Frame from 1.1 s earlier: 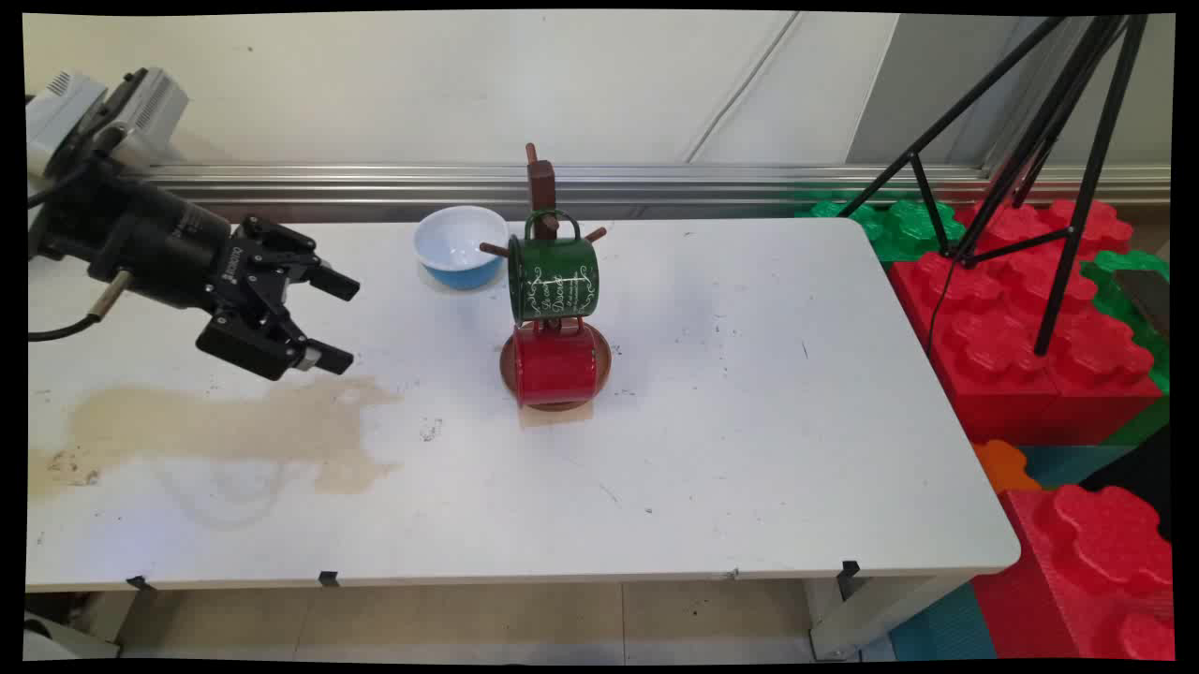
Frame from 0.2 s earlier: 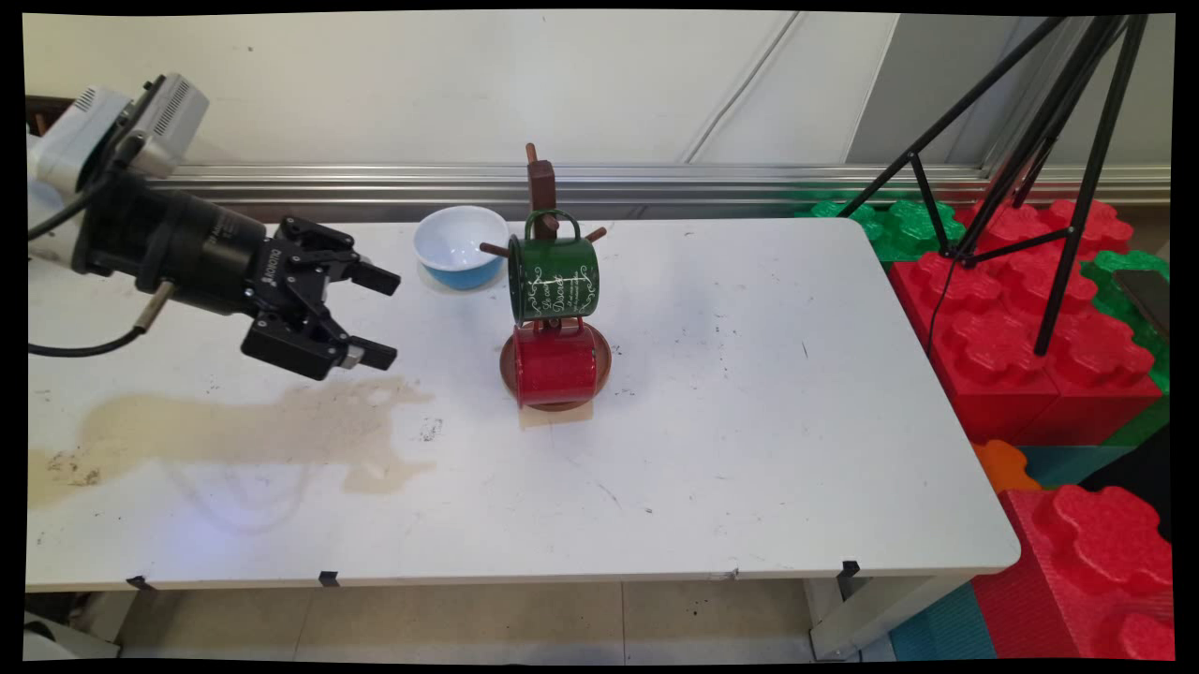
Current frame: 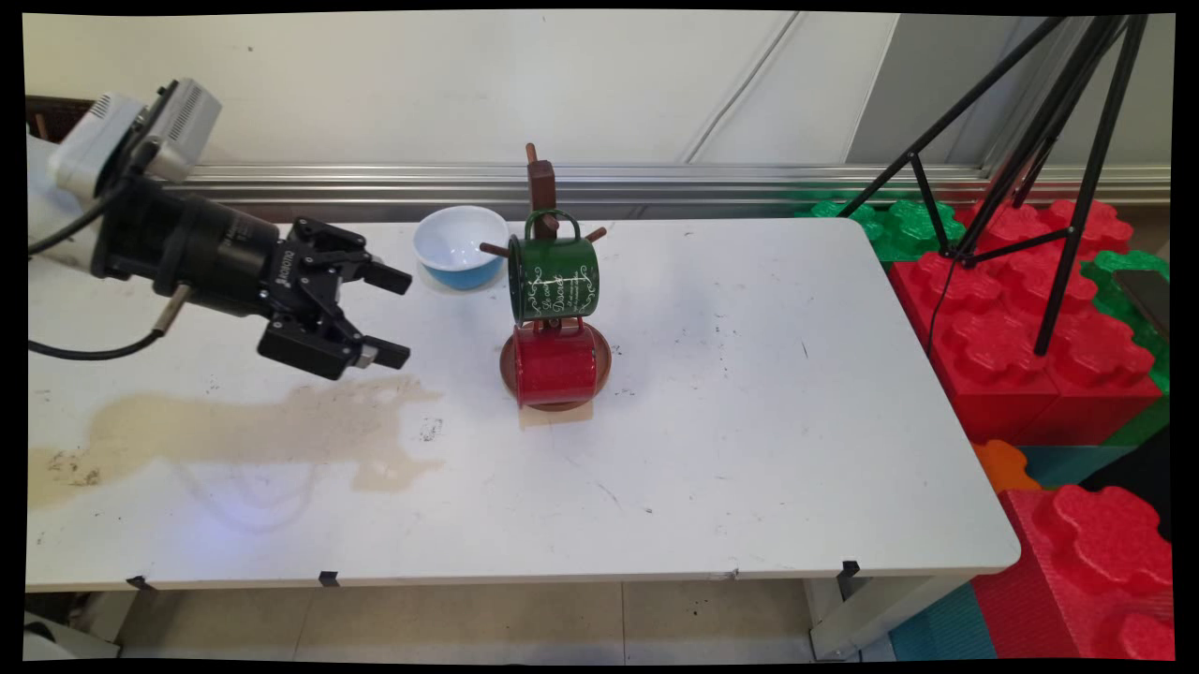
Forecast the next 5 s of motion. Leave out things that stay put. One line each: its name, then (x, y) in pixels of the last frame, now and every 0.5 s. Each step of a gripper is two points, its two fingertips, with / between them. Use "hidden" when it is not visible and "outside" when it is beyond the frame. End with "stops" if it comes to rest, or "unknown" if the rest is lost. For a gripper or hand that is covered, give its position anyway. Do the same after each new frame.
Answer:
black two-finger gripper: (408, 285)/(407, 358) (433, 283)/(437, 354) (463, 283)/(472, 352) (489, 283)/(500, 350) (517, 285)/(528, 348) (530, 285)/(541, 347) (535, 283)/(548, 344) (543, 286)/(553, 333) (553, 298)/(558, 312) stops

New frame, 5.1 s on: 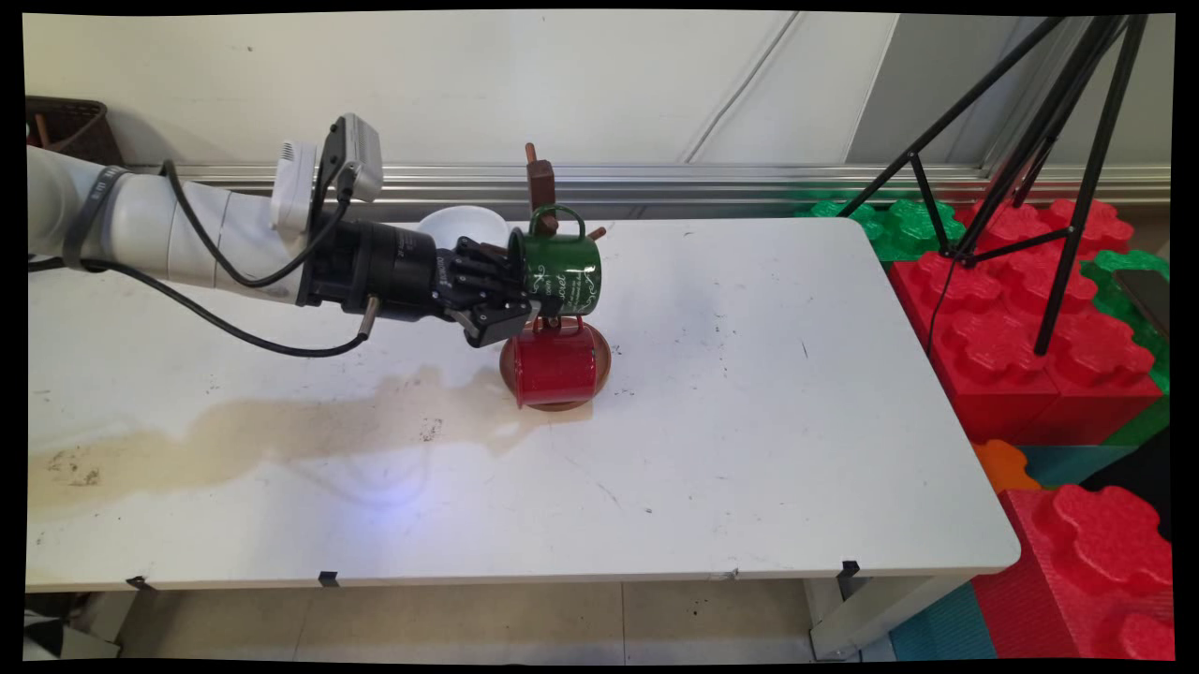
green mug: (556, 271) (563, 277) (561, 289) (559, 302) (544, 315) (496, 332) (427, 331) (374, 314) (344, 306) (337, 311) (330, 317)
black two-finger gripper: (556, 296)/(560, 305) (563, 303)/(567, 312) (560, 317)/(563, 327) (556, 332)/(558, 343) (538, 347)/(539, 359) (482, 366)/(482, 377) (412, 365)/(410, 376) (356, 348)/(354, 357) (325, 337)/(322, 345) (321, 340)/(317, 347) (316, 342)/(312, 349)

